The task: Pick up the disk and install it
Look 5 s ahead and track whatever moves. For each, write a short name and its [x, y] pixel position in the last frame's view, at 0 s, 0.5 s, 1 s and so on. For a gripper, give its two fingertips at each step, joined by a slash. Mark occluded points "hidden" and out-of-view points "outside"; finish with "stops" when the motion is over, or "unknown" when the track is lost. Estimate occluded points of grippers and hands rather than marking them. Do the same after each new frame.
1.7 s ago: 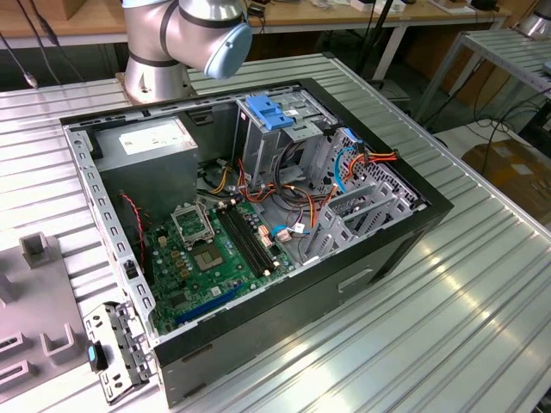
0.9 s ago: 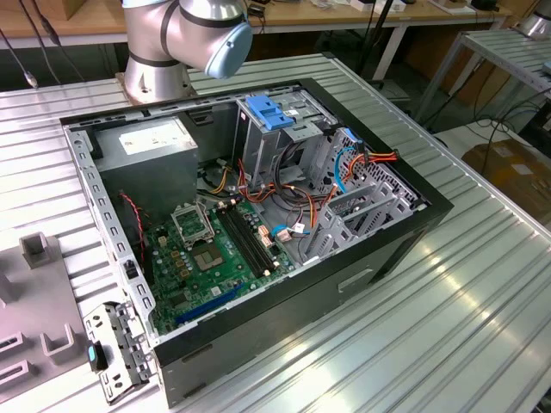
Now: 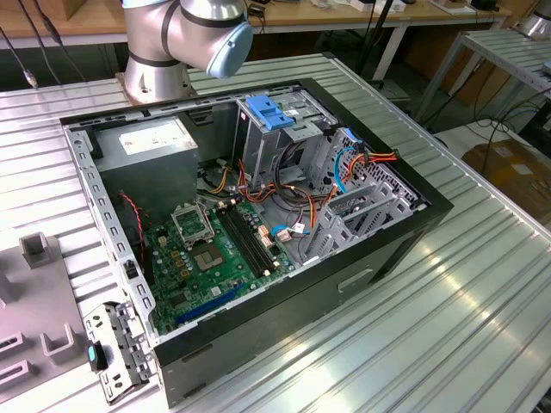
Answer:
hard disk in blue caddy: hidden hidden [0, 130] [0, 114] [1, 96] [6, 88] [12, 83] [17, 77] [23, 72] [30, 70] [39, 71]

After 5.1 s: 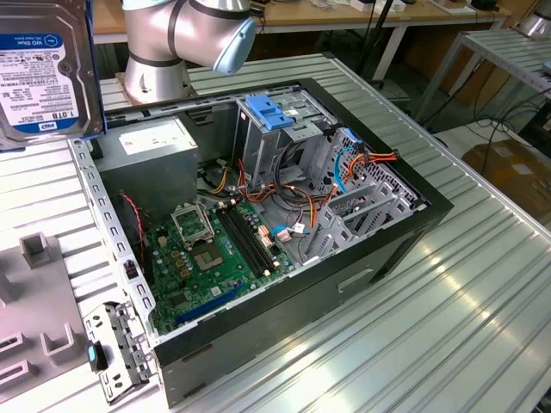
hard disk in blue caddy: [41, 71] [46, 73] [54, 73] [61, 72] [62, 72] [63, 72] [65, 72] [74, 71] [87, 69] [103, 67] [119, 65]
gripper: outside outside outside outside outside/[1, 54] outside/[1, 54] outside/[4, 54] [11, 35]/[16, 53] [32, 34]/[39, 51] [51, 32]/[58, 49] [71, 31]/[79, 47]

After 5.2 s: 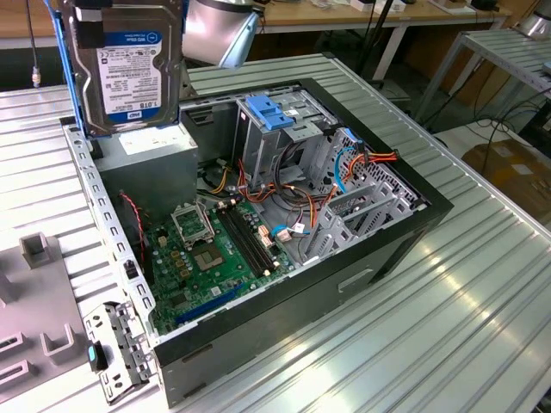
hard disk in blue caddy: [126, 64] [137, 62] [148, 61] [160, 59] [173, 59] [182, 58] [183, 58] [184, 58] [186, 60] stops
gripper: [82, 30]/[90, 46] [97, 29]/[106, 45] [111, 29]/[121, 44] [124, 29]/[133, 44] [139, 29]/[148, 43] [148, 29]/[158, 43] [149, 29]/[159, 43] [149, 29]/[159, 44] [151, 31]/[161, 46] [152, 33]/[162, 48] [153, 35]/[164, 49]

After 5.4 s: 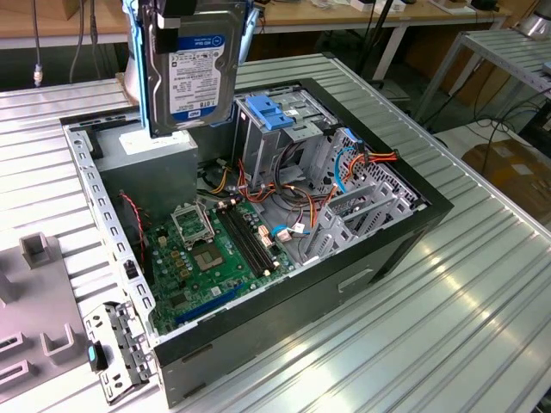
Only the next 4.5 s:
hard disk in blue caddy: [189, 64] [192, 66] [194, 69] [196, 72] [198, 75] [201, 77] [201, 78] [201, 78] [208, 77] [213, 77]
gripper: [154, 36]/[165, 51] [157, 39]/[167, 54] [158, 41]/[169, 57] [160, 44]/[171, 60] [162, 47]/[174, 63] [165, 50]/[176, 66] [166, 51]/[177, 67] [166, 51]/[177, 67] [174, 51]/[186, 67] [181, 50]/[193, 66]

